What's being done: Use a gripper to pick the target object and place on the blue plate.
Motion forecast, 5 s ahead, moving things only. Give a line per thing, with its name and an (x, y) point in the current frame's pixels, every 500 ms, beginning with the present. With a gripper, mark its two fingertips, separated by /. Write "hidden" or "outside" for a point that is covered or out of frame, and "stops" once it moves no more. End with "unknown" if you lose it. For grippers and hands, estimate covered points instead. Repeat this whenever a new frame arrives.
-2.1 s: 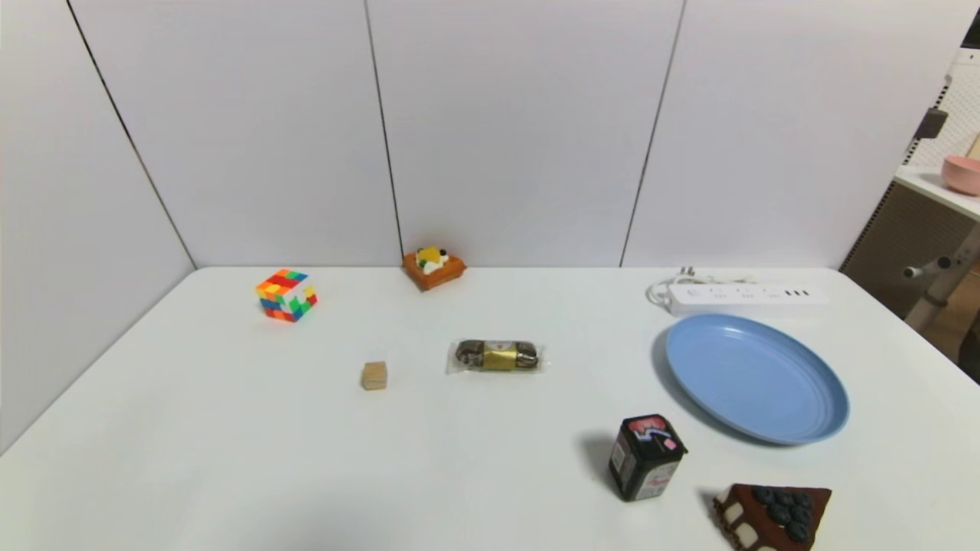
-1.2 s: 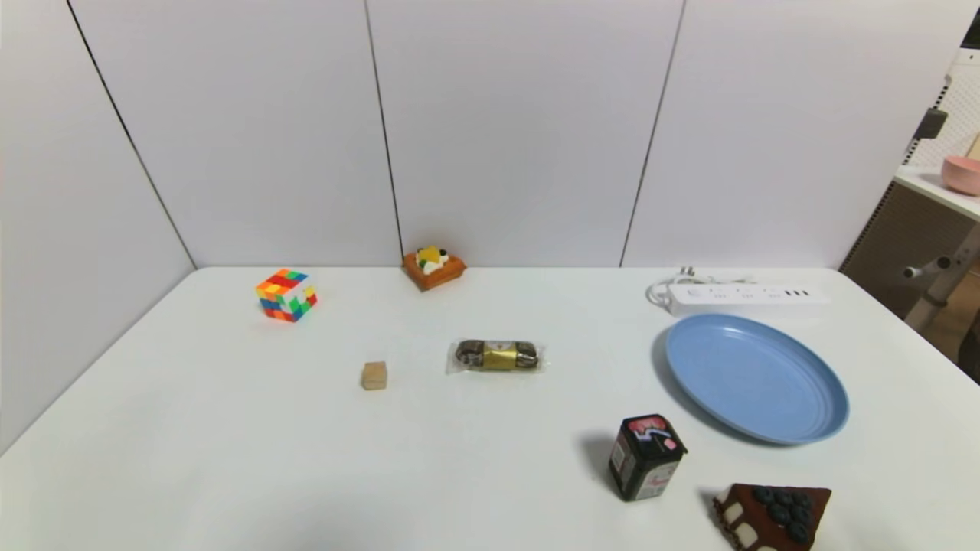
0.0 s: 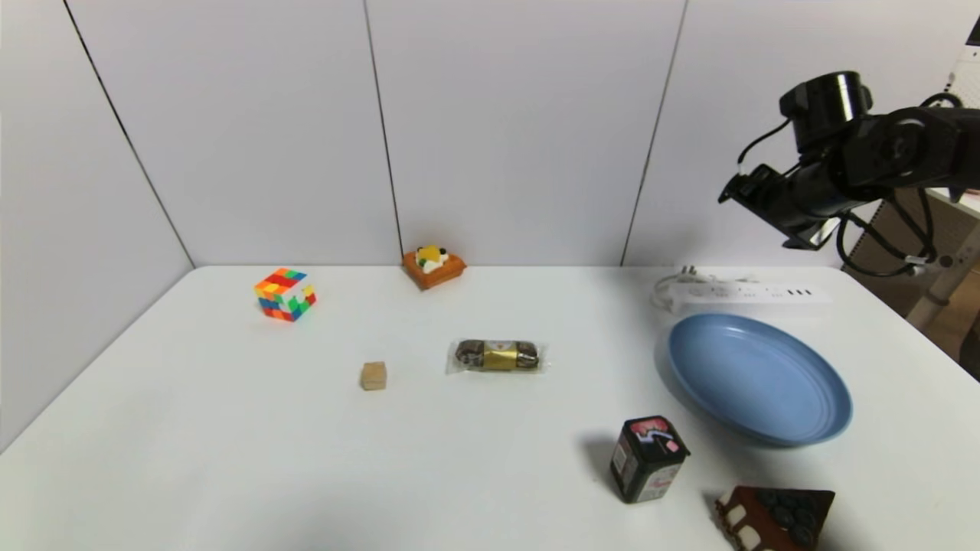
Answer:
blue plate: (756, 378) (756, 378) (756, 378) (756, 378) (756, 378) (756, 378) (756, 378) (756, 378) (766, 387) (782, 403) (782, 403)
robot's right gripper: (725, 201)/(788, 240) (733, 238)/(792, 281) (749, 244)/(805, 290) (741, 253)/(796, 297) (729, 266)/(786, 307) (732, 271)/(791, 311) (732, 274)/(795, 310) (729, 276)/(795, 307) (730, 288)/(791, 317) (744, 294)/(776, 309) (749, 282)/(781, 298)

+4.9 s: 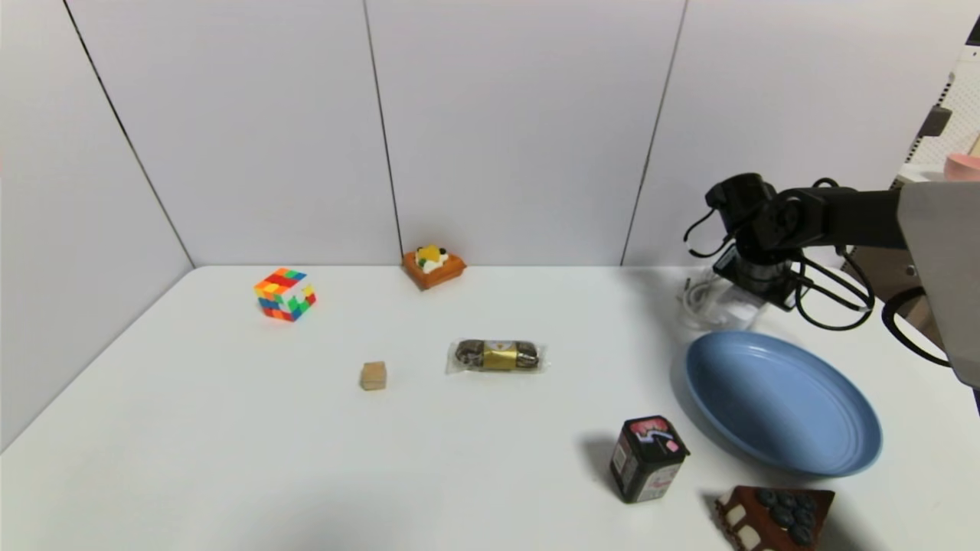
white power strip: (743, 291) (758, 269) (794, 223) (846, 183) (879, 190) (872, 245) (861, 288) (852, 339) (843, 390) (830, 397) (815, 399)
robot's right gripper: (748, 284)/(780, 299) (759, 262)/(793, 278) (794, 210)/(830, 229) (841, 155)/(882, 179) (874, 155)/(920, 182) (858, 210)/(906, 235) (838, 258)/(886, 282) (832, 316)/(882, 338) (823, 368)/(873, 388) (797, 373)/(843, 392) (786, 382)/(831, 399)

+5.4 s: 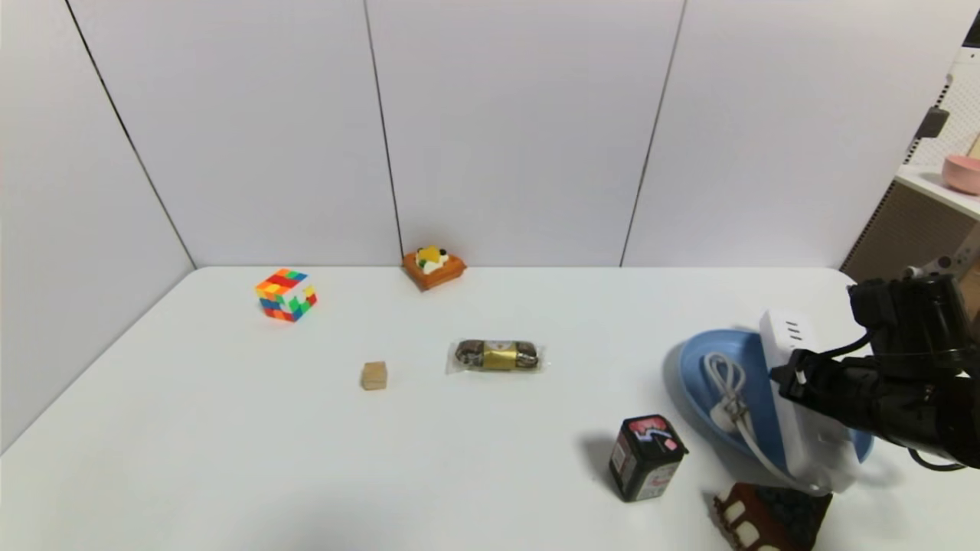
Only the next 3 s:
robot's right gripper: (781, 382)/(832, 401) (775, 354)/(855, 382) (856, 337)/(960, 367) outside outside outside outside

